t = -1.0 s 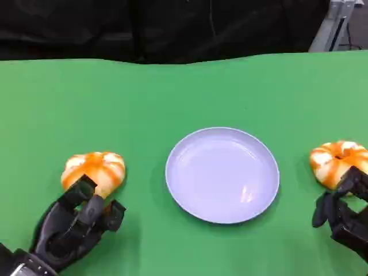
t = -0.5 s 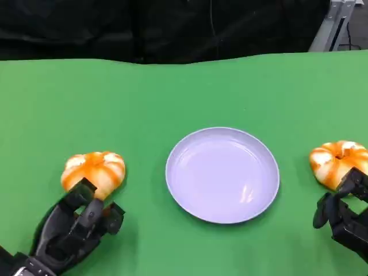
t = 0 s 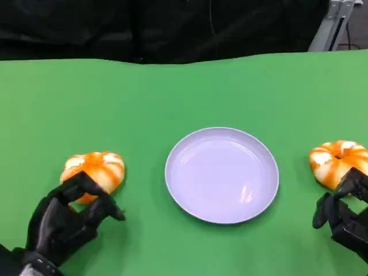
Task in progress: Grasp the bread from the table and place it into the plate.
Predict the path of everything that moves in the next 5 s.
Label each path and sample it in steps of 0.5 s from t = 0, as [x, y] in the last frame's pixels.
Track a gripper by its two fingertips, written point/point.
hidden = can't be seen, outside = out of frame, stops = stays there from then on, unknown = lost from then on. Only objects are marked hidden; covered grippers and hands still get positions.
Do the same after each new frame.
orange-striped round bread: [93, 177] [93, 177] [93, 177] [96, 172] [96, 171] [96, 172] [96, 172] [99, 169] [116, 154] [148, 132] [184, 131]
left gripper: [122, 218]/[106, 197] [111, 199]/[102, 153] [102, 188]/[100, 124] [106, 194]/[100, 154] [106, 193]/[99, 159] [108, 189]/[102, 160] [110, 186]/[105, 162] [114, 182]/[109, 161] [130, 169]/[125, 146] [160, 147]/[156, 122] [194, 147]/[194, 123]

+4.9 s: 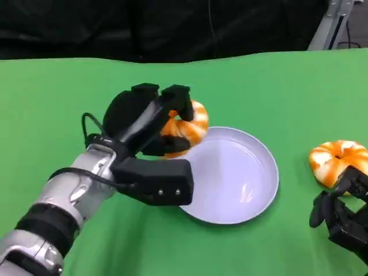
orange-striped round bread: [179, 129] [206, 142] [214, 155] [214, 158] [215, 162] stops
left gripper: [189, 144]/[188, 119] [215, 160]/[216, 138] [224, 174]/[232, 151] [226, 176]/[231, 158] [227, 181]/[234, 151] [229, 183]/[242, 128] [217, 190]/[223, 132] [177, 216]/[173, 168] [138, 242]/[124, 203] [113, 253]/[91, 221] [111, 246]/[87, 216]

